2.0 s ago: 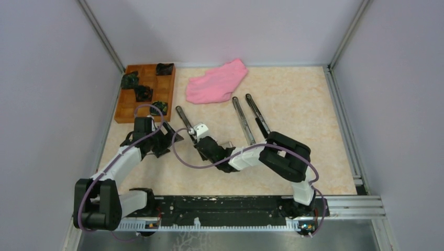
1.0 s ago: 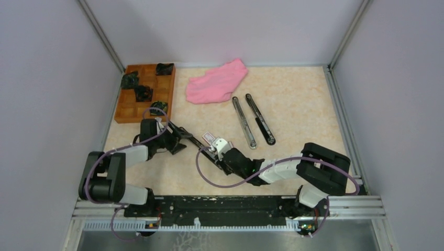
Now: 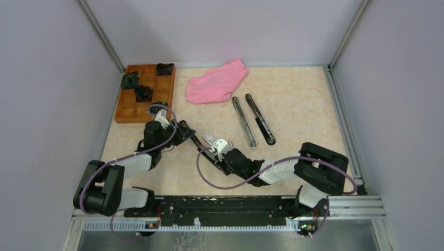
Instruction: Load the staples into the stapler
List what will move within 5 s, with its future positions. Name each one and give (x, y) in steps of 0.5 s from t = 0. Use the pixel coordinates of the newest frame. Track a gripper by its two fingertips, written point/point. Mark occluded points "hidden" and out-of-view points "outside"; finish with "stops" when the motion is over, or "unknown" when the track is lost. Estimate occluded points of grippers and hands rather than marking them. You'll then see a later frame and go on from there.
robot's left gripper: (191, 133)/(195, 131) (190, 133)/(197, 132) (188, 136)/(198, 136) (187, 137)/(199, 138) (187, 138)/(202, 140) (190, 145)/(207, 145) (189, 144)/(206, 143) (178, 143)/(193, 137) (174, 151)/(188, 141) stops
robot's right gripper: (217, 162)/(218, 160) (212, 160)/(213, 158) (208, 158)/(209, 156) (205, 155)/(207, 153) (204, 153)/(206, 151) (203, 151)/(205, 149) (203, 151)/(205, 149) (204, 159)/(211, 150) (199, 153)/(207, 142) (205, 154)/(207, 151) (205, 155)/(208, 151)

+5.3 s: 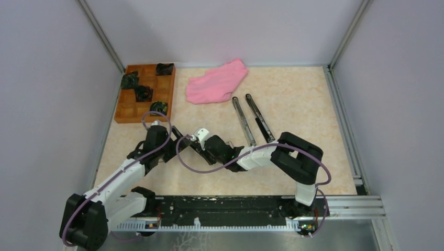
slim black stapler: (201, 152) (198, 150) (194, 147) stops
grey stapler: (244, 123) (244, 123) (244, 123) (244, 123) (244, 122) (242, 121) (238, 124) (234, 126) (230, 129) stops
robot's left gripper: (176, 152)/(190, 142) (174, 149)/(188, 138) (168, 142)/(182, 131) (179, 134)/(193, 125) (199, 127)/(212, 121) (213, 124)/(226, 118) (217, 125)/(228, 118) (218, 126)/(227, 117) (218, 120)/(226, 113) (216, 113)/(224, 111) (216, 110)/(221, 110)
robot's right gripper: (205, 155)/(208, 151) (202, 153)/(206, 150) (196, 156)/(206, 148) (217, 138)/(231, 130) (244, 133)/(259, 129) (247, 136)/(252, 134) (240, 140)/(242, 139) (238, 142)/(240, 141) (237, 142)/(239, 141) (234, 139)/(236, 138) (231, 136)/(233, 134)

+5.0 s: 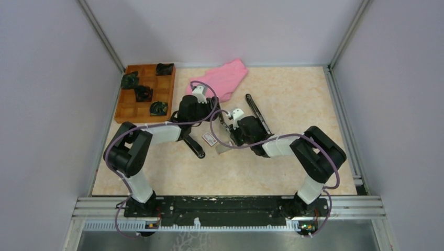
robot's left gripper: (216, 110)/(221, 110) (213, 109)/(218, 110) (215, 113)/(221, 115) (216, 114)/(225, 118) (218, 117)/(229, 123) (214, 118)/(230, 124) (213, 123)/(230, 128) (220, 133)/(236, 138) (208, 130)/(223, 131) (189, 132)/(204, 128) (186, 134)/(201, 130)
robot's right gripper: (231, 136)/(233, 134) (230, 140)/(235, 137) (232, 140)/(234, 138) (231, 140)/(233, 138) (230, 138)/(231, 137) (231, 137)/(233, 136) (230, 138)/(232, 136) (233, 135)/(235, 134) (232, 140)/(240, 134) (228, 131)/(236, 124) (230, 132)/(234, 129)

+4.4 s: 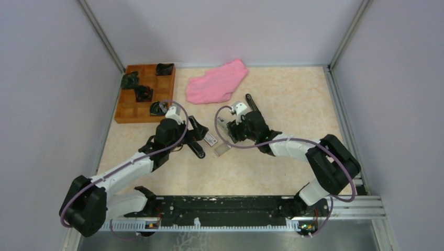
grey stapler: (227, 130) (225, 128) (224, 126) (221, 124) (212, 119) (198, 119) stops
wide black stapler: (260, 119) (260, 119) (260, 119) (260, 119) (260, 119) (260, 119) (260, 119) (259, 120) (256, 121) (253, 122) (243, 124)
robot's left gripper: (192, 131)/(207, 128) (186, 134)/(201, 130) (186, 134)/(201, 130) (186, 134)/(201, 130) (180, 132)/(195, 126) (178, 133)/(193, 127) (187, 128)/(201, 123) (199, 128)/(212, 123) (212, 125)/(225, 121) (219, 120)/(232, 115) (224, 123)/(236, 117)
robot's right gripper: (229, 132)/(238, 126) (231, 132)/(234, 130) (229, 132)/(233, 129) (228, 131)/(232, 128) (212, 124)/(215, 121) (200, 126)/(209, 120) (234, 119)/(246, 114) (259, 128)/(271, 125) (262, 132)/(267, 131) (255, 135)/(257, 134) (245, 139)/(247, 138)

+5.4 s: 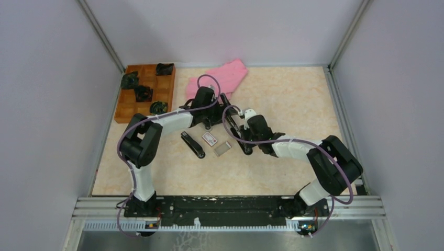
robot's left gripper: (225, 121)/(238, 113) (228, 123)/(239, 114) (230, 119)/(239, 113) (230, 107)/(239, 106) (225, 110)/(233, 111) (228, 109)/(236, 112) (228, 110)/(236, 115) (226, 111)/(236, 116) (224, 113)/(238, 120) (222, 122)/(238, 129) (226, 127)/(242, 134)
robot's right gripper: (242, 141)/(244, 140) (241, 140)/(243, 139) (241, 140)/(243, 139) (241, 140)/(243, 139) (240, 139)/(242, 138) (237, 136)/(239, 135) (233, 132)/(235, 131) (232, 132)/(234, 130) (233, 133)/(235, 131) (233, 135)/(237, 133) (236, 141)/(244, 136)

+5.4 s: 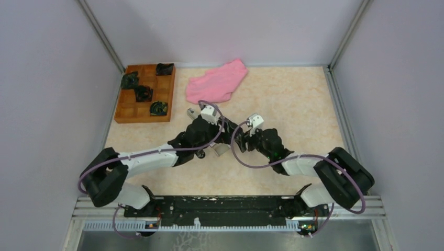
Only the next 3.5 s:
robot's left gripper: (220, 126)/(236, 130) (189, 127)/(204, 124) (165, 111)/(184, 108) (148, 113)/(170, 111) (142, 114)/(164, 110) (133, 116)/(154, 112) (126, 119)/(147, 114) (126, 120)/(147, 114)
robot's right gripper: (235, 139)/(245, 132) (232, 129)/(241, 123) (234, 130)/(236, 128) (232, 131)/(235, 129) (236, 135)/(240, 132) (247, 126)/(261, 121) (279, 118)/(302, 118) (283, 119)/(307, 120)

